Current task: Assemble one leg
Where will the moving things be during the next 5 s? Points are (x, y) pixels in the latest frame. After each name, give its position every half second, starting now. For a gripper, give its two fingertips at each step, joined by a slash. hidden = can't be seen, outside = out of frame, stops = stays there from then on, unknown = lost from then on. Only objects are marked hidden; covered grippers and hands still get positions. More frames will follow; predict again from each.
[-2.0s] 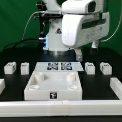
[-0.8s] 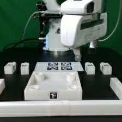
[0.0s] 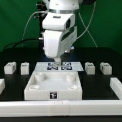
white square tabletop: (54, 86) (54, 86) (54, 86) (54, 86) (55, 86) (55, 86) (57, 86) (67, 88) (76, 89) (85, 91) (91, 92)
gripper: (59, 65)/(66, 58) (57, 67)/(59, 59) (57, 74)/(56, 65) (57, 79)/(56, 70) (57, 76)/(56, 72) (56, 74)/(56, 74) (57, 74)/(56, 74) (66, 75)/(66, 75) (80, 79)/(80, 78) (85, 80)/(84, 79) (87, 80)/(87, 79)

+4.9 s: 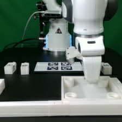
gripper: (87, 80)/(87, 79) (87, 81)/(86, 78) (86, 77)/(85, 68) (84, 70)/(84, 63) (83, 71)/(85, 63) (78, 70)/(91, 64) (84, 68)/(102, 66) (101, 65)/(119, 64) (102, 66)/(119, 64) (100, 64)/(117, 63) (101, 66)/(118, 64)

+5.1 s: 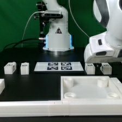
white table leg with tags: (106, 68) (106, 68) (106, 68) (106, 68) (107, 68) (108, 67) (108, 64) (107, 55) (106, 53) (105, 55) (104, 57)
gripper: (101, 66)/(118, 65) (101, 67)/(118, 65) (102, 67)/(118, 66) (101, 70)/(117, 68) (102, 70)/(117, 68) (105, 70)/(112, 69) (106, 65)/(113, 65) (103, 52)/(111, 52) (106, 55)/(114, 55) (103, 55)/(111, 54) (101, 56)/(109, 54)

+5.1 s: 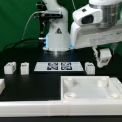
white table leg with tags: (104, 58) (104, 61) (104, 65) (104, 67) (106, 71) (109, 71) (111, 72) (113, 75) (114, 80) (115, 82) (116, 83)
gripper: (99, 56)/(108, 55) (100, 59)/(110, 57) (98, 62)/(107, 60) (98, 62)/(108, 61) (99, 65)/(109, 64) (104, 66)/(114, 64) (105, 67)/(115, 65) (107, 68)/(117, 66) (108, 73)/(119, 72) (109, 76)/(119, 74) (110, 76)/(121, 75)

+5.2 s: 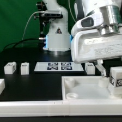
gripper: (109, 77)/outside (104, 78)/outside (109, 73)/outside (109, 72)/outside (106, 73)/outside (106, 73)/outside (100, 73)/outside (104, 74)/outside (106, 74)/outside (110, 74)/outside (112, 75)/outside

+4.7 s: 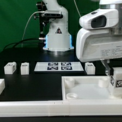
gripper: (112, 74)/outside (112, 74)/outside (111, 73)/outside (116, 72)/outside (117, 71)/outside (116, 72)/outside (109, 76)/outside (109, 79)/outside (110, 80)/outside (112, 79)/(121, 76) (111, 78)/outside

